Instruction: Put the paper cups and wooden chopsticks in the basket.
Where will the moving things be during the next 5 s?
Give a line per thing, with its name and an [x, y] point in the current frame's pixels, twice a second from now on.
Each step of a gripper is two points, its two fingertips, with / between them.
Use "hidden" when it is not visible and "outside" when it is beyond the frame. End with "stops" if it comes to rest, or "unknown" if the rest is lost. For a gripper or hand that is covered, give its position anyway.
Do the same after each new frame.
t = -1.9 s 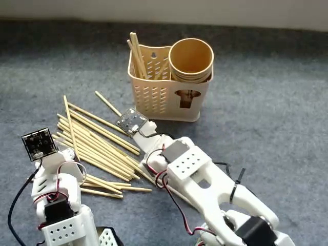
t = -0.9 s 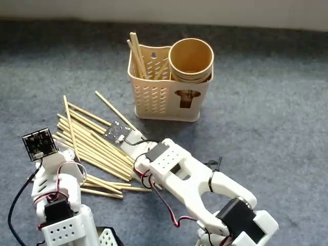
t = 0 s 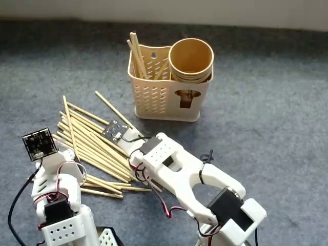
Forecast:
wooden chopstick: [159, 180] [160, 180] [158, 173] [153, 160] [146, 144] [136, 120] [132, 96] [147, 66] [154, 55] [155, 69] [148, 80]
right gripper: [137, 168]/[141, 164] [139, 165]/[143, 161] [139, 153]/[143, 150] [137, 140]/[142, 138] [132, 125]/[138, 123] [124, 100]/[130, 97] [124, 71]/[131, 68] [136, 41]/[143, 39] [143, 34]/[149, 32] [145, 53]/[151, 51] [148, 62]/[161, 56]

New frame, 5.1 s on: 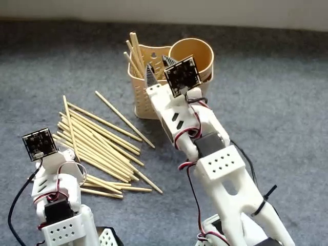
wooden chopstick: [127, 163] [127, 163] [127, 163] [127, 163] [129, 164] [139, 169] [150, 173] [160, 176] [163, 174] stops
right gripper: [149, 64]/[163, 56] [155, 102]/[163, 98] [157, 138]/[162, 136] [149, 169]/[155, 165] [147, 184]/[156, 177] [156, 185]/[163, 180] [164, 187]/[169, 182] [172, 187]/[176, 184] [176, 184]/[182, 180] [172, 181]/[180, 176] [163, 178]/[171, 172]

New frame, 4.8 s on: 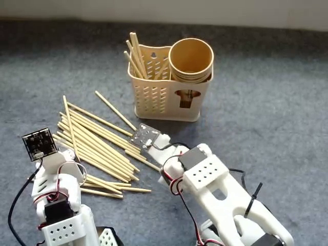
wooden chopstick: [166, 173] [165, 175] [164, 176] [163, 170] [162, 159] [161, 146] [155, 130] [152, 101] [153, 69] [150, 47] [149, 30]
right gripper: [163, 179]/[173, 172] [161, 178]/[169, 172] [159, 177]/[164, 173] [158, 169]/[163, 166] [157, 154]/[162, 152] [154, 134]/[160, 133] [149, 118]/[155, 117] [147, 92]/[154, 91] [150, 63]/[158, 61] [147, 40]/[155, 39] [145, 23]/[153, 22]

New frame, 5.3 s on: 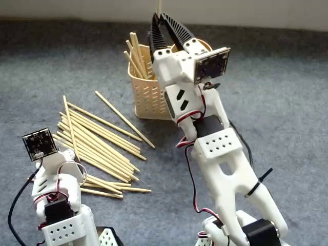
wooden chopstick: [146, 81] [146, 81] [145, 78] [144, 75] stops
wooden chopstick: [158, 20] [157, 32] [154, 52] [150, 71] stops
left gripper: [63, 160]/[68, 159] [63, 160]/[68, 159] [63, 160]/[68, 159] [63, 160]/[68, 159] [63, 160]/[68, 159] [63, 160]/[68, 159] [63, 160]/[68, 159] [61, 157]/[66, 157] [51, 145]/[56, 146] [58, 150]/[63, 152] [63, 156]/[67, 158]
right gripper: [155, 14]/[162, 13] [154, 28]/[160, 26] [153, 37]/[159, 35] [153, 46]/[157, 45] [155, 72]/[159, 71] [157, 99]/[161, 98] [157, 123]/[162, 122] [163, 138]/[167, 136] [172, 136]/[176, 135] [175, 135]/[179, 134] [189, 131]/[193, 130]

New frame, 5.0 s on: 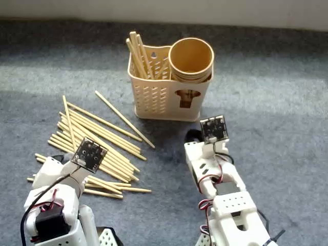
wooden chopstick: [79, 176] [79, 176] [79, 176] [77, 178] [73, 183] [68, 189] [71, 163] [74, 136] [94, 90] [120, 45] [128, 60]
wooden chopstick: [78, 172] [78, 172] [78, 172] [77, 172] [75, 174] [72, 176] stops
wooden chopstick: [72, 133] [72, 133] [72, 133] [71, 134] [67, 137] [63, 140] stops
left gripper: [63, 156]/[67, 158] [68, 167]/[71, 171] [76, 176]/[79, 184] [79, 178]/[81, 189] [79, 180]/[80, 189] [78, 183]/[79, 188] [74, 157]/[77, 162] [70, 130]/[74, 136] [84, 73]/[90, 77] [105, 14]/[113, 15] [110, 25]/[121, 27]

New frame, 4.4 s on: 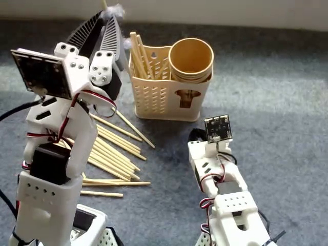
wooden chopstick: [119, 42] [126, 57] [134, 71] [139, 83] stops
wooden chopstick: [71, 178] [71, 178] [71, 178] [71, 178] [71, 178] [71, 178] [71, 178] [71, 178] [70, 177] [66, 170] [63, 164]
left gripper: [104, 11]/[112, 12] [109, 23]/[119, 25] [114, 35]/[127, 38] [110, 55]/[124, 59] [71, 110]/[82, 118] [74, 151]/[82, 163] [75, 170]/[78, 183] [77, 173]/[78, 183] [78, 175]/[78, 181] [77, 166]/[79, 171] [77, 157]/[79, 162]

